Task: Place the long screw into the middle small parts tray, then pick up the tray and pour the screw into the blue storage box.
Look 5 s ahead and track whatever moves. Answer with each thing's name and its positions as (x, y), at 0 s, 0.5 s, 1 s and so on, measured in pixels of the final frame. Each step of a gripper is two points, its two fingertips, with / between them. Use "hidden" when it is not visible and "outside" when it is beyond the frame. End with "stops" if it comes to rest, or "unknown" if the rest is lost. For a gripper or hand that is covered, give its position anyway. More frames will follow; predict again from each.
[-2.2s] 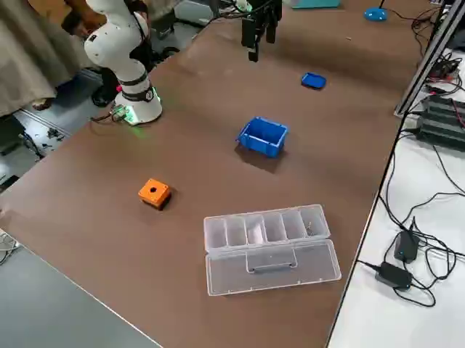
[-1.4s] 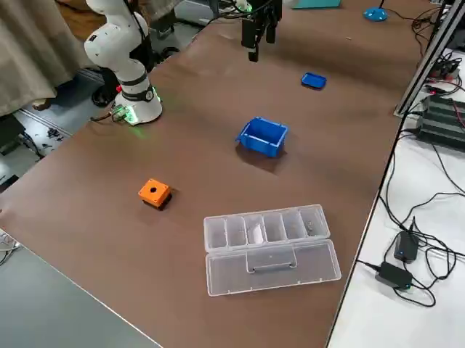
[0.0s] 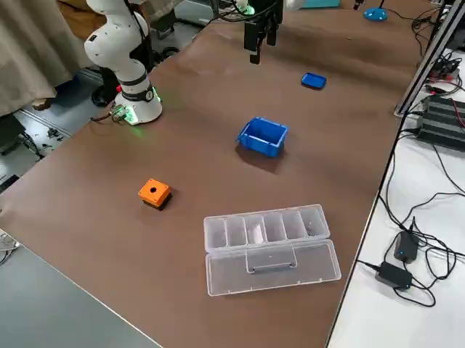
right gripper: (355, 9)/(359, 4) (353, 19)/(357, 14) (351, 29)/(354, 23) (350, 34)/(353, 28) (349, 36)/(351, 32) (348, 39)/(350, 36) (348, 40)/(349, 37) (350, 37)/(352, 35) (354, 33)/(356, 31) (349, 34)/(351, 32) (342, 36)/(344, 34)

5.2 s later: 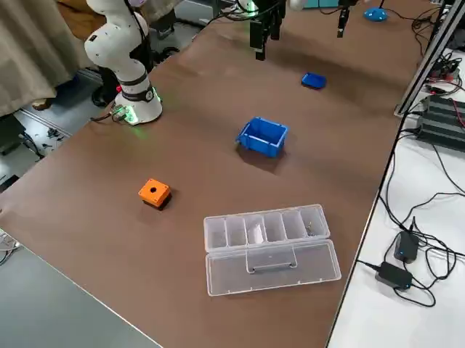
long screw: (340, 36) (332, 55) (325, 73) (320, 77) (316, 80) stops
left gripper: (260, 59)/(275, 39) (264, 62)/(278, 41) (268, 64)/(281, 43) (272, 63)/(283, 43) (276, 62)/(285, 42) outside outside outside outside (305, 87)/(309, 76) (305, 88)/(309, 76)
right gripper: (339, 37)/(341, 35) (332, 55)/(333, 53) (324, 74)/(325, 72) (325, 71)/(327, 68) (326, 69)/(329, 64) (321, 68)/(324, 63) (315, 69)/(318, 63) (309, 69)/(312, 64) outside outside outside

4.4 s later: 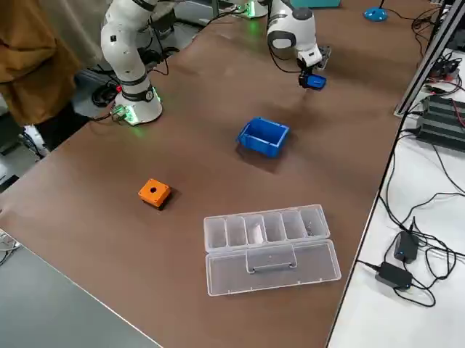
long screw: (315, 81) (315, 81) (315, 81) (315, 81) (315, 81) (316, 81) (317, 80) (318, 80) (325, 77) (332, 74) hidden
small blue parts tray: (314, 80) (314, 80) (314, 80) (314, 80) (314, 80) (315, 80) (316, 80) (317, 79) (324, 76) (331, 73) (325, 80)
left gripper: (304, 87)/(309, 75) (305, 88)/(309, 76) (305, 88)/(310, 77) (306, 88)/(310, 78) (307, 86)/(308, 82) (308, 85)/(309, 81) (309, 85)/(310, 81) (310, 84)/(312, 80) (317, 80)/(318, 77) (323, 76)/(325, 73) (317, 83)/(319, 80)

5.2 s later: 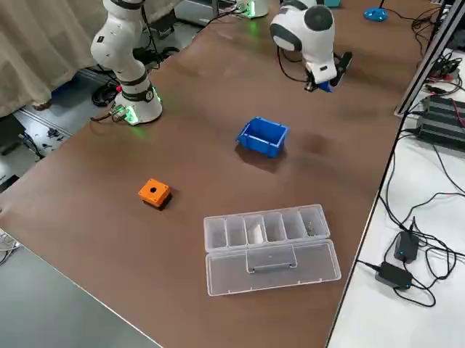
small blue parts tray: (321, 84) hidden hidden (265, 120) (263, 124) (262, 127) (262, 127) (264, 124) (265, 123) (266, 121) (272, 114)
left gripper: (314, 87)/(316, 84) (296, 106)/(298, 103) (281, 118)/(284, 115) (268, 129)/(270, 125) (268, 128)/(270, 125) (268, 128)/(269, 124) (268, 125)/(270, 122) (269, 122)/(271, 119) (270, 119)/(272, 116) (270, 117)/(272, 114) (274, 110)/(277, 107)

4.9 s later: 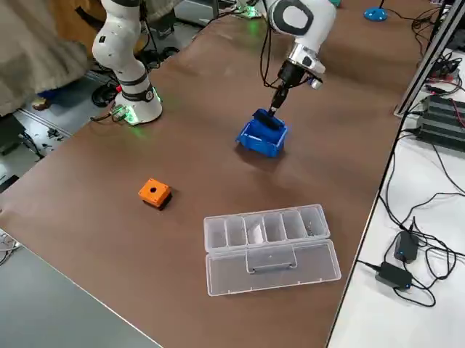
small blue parts tray: (267, 120) (293, 92) (310, 75) (316, 71) (322, 68) (324, 69) (323, 72) stops
left gripper: (270, 115)/(272, 112) (291, 90)/(293, 87) (305, 74)/(308, 71) (311, 72)/(314, 69) (316, 70)/(319, 67) (318, 72)/(321, 69) (317, 75)/(320, 72) (317, 79)/(319, 74) (315, 82)/(320, 72) (308, 82)/(314, 68) (301, 81)/(308, 65)

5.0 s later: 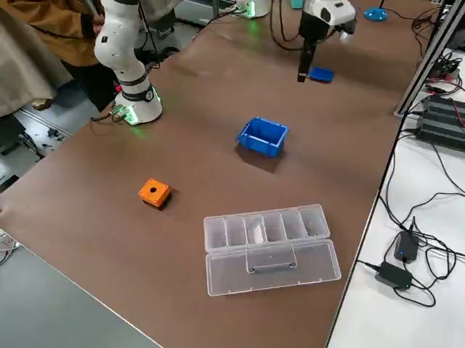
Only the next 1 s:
left gripper: (301, 81)/(308, 65) (274, 69)/(284, 49) (262, 68)/(275, 48)

